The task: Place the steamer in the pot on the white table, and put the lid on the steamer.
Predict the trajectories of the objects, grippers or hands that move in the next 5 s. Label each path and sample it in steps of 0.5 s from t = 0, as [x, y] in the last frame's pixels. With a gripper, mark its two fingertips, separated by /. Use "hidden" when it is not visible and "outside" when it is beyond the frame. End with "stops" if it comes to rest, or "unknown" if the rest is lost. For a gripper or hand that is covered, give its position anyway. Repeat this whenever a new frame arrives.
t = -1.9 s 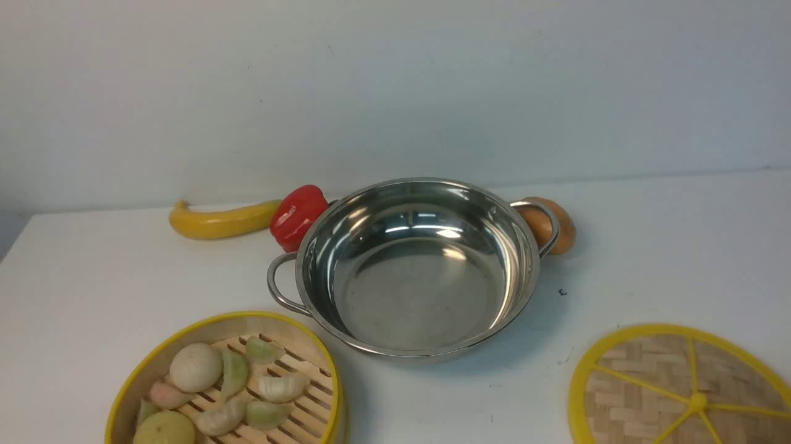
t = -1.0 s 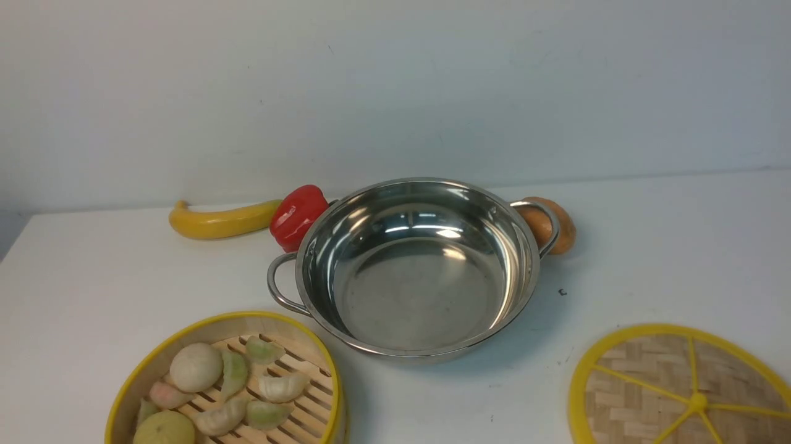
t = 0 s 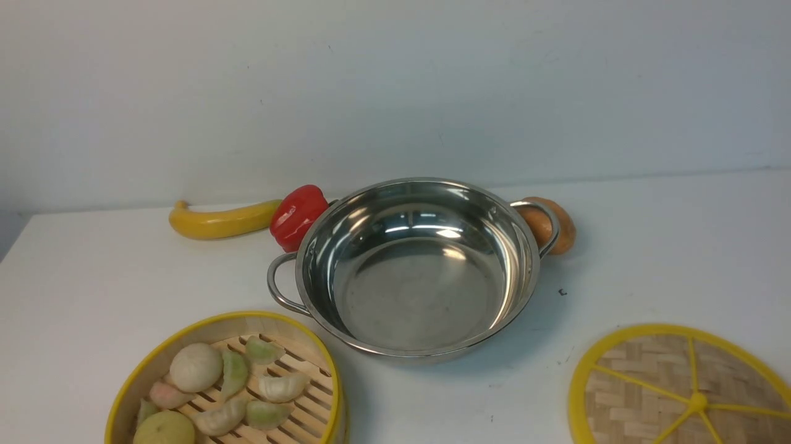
robot's left gripper: outside outside outside outside outside outside outside [265, 430]/outside [264, 420]/outside [261, 436]/outside outside

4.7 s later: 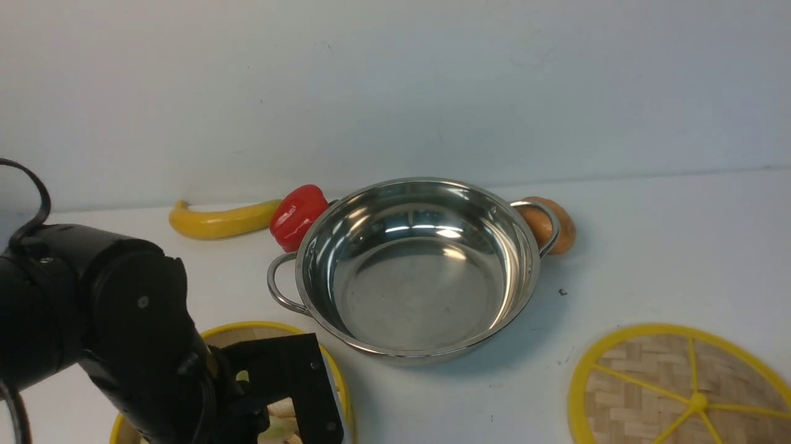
bamboo steamer with dumplings: [230, 413] [229, 413] [229, 413] [229, 413] [229, 413] [244, 404] [248, 399] [205, 406] [187, 369] [259, 301] [330, 234]
stainless steel pot: [418, 269] [418, 269] [418, 269] [418, 269] [418, 269] [427, 261] [434, 255] stops
robot's left gripper: outside outside outside outside outside outside outside outside outside [244, 358]/[246, 362] [379, 266]/[381, 268]

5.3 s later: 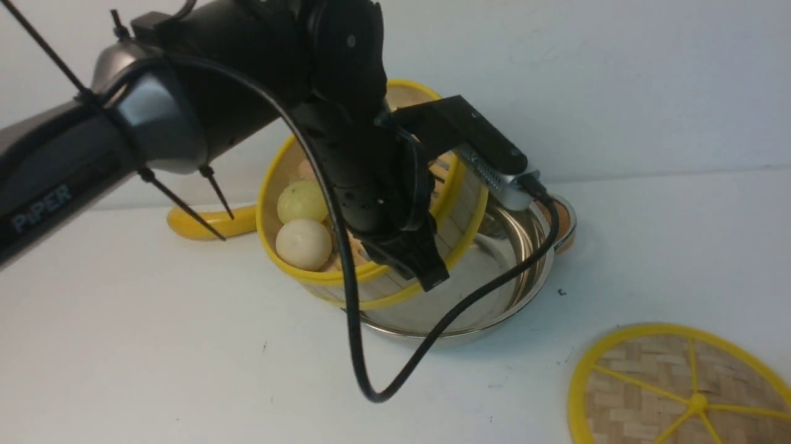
bamboo steamer with dumplings: [373, 194] [372, 197] [380, 203] [403, 201] [414, 207] [424, 221] [430, 232] [434, 243] [435, 249] stops
robot's left gripper: [423, 254]/[425, 257] [427, 261]/[429, 264] [418, 261]/[419, 264] [439, 272]/[440, 275] [447, 280]/[448, 283] [465, 271]/[467, 274] [463, 292]/[464, 295] [465, 301]/[467, 306] [454, 278]/[469, 309] [417, 181]/[438, 216] [461, 140]/[501, 164]

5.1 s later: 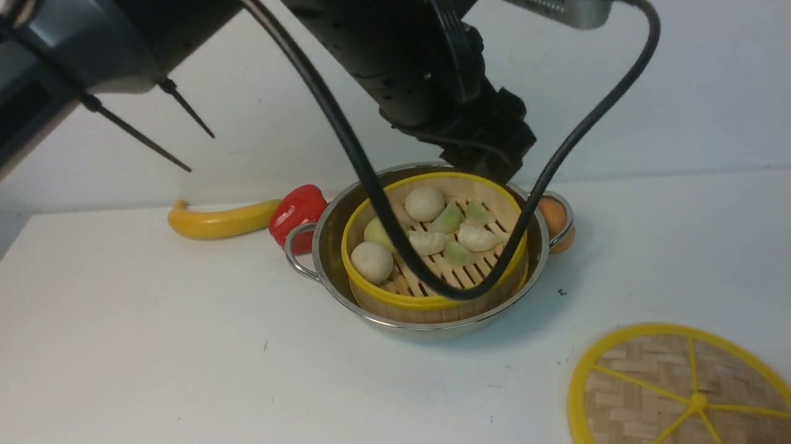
robot's left gripper: [478, 131]/[522, 153] [437, 15]/[491, 39] outside [8, 118]/[80, 130] [47, 401]/[103, 399] outside/[48, 443] outside/[41, 435] outside stops

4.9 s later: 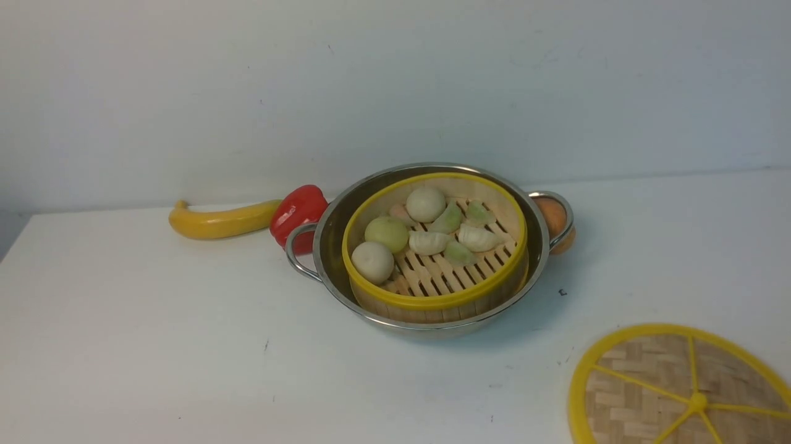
yellow-rimmed woven lid: [693, 412] [693, 412] [693, 412] [693, 412] [693, 412] [693, 412] [693, 412] [693, 412] [696, 412] [692, 381] [658, 252]
robot's right gripper: outside outside outside [766, 368]/outside [727, 409]/[769, 385] [697, 395]/[730, 381] [688, 409]/[720, 395] [680, 413]/[712, 400] [695, 413]/[713, 405] [695, 387]/[708, 381] [678, 220]/[691, 215]

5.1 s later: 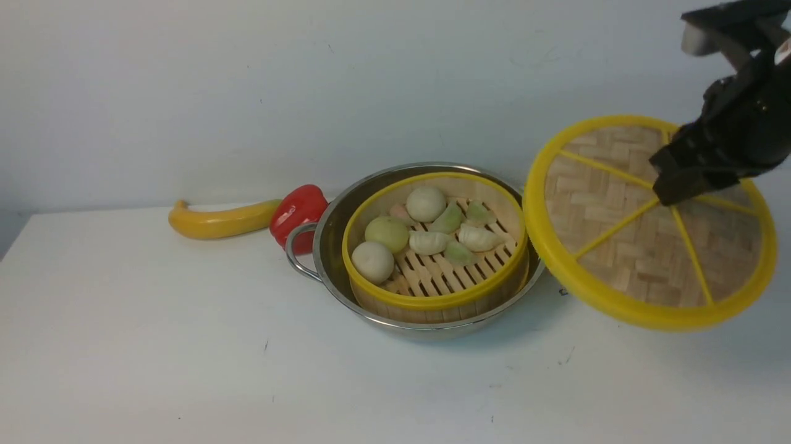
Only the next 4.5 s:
yellow-rimmed woven lid: [650, 222] [524, 189] [450, 181] [442, 199] [435, 216] [430, 207] [430, 213] [435, 226] [431, 218] [429, 217]
robot's right gripper: [665, 201]/[678, 196] [540, 166]/[551, 160] [459, 161]/[469, 155] [444, 191]/[453, 184] [439, 197]/[448, 191] [433, 188]/[443, 181] [432, 193]/[442, 187] [434, 204]/[443, 198] [430, 195]/[439, 189] [427, 191]/[436, 185]

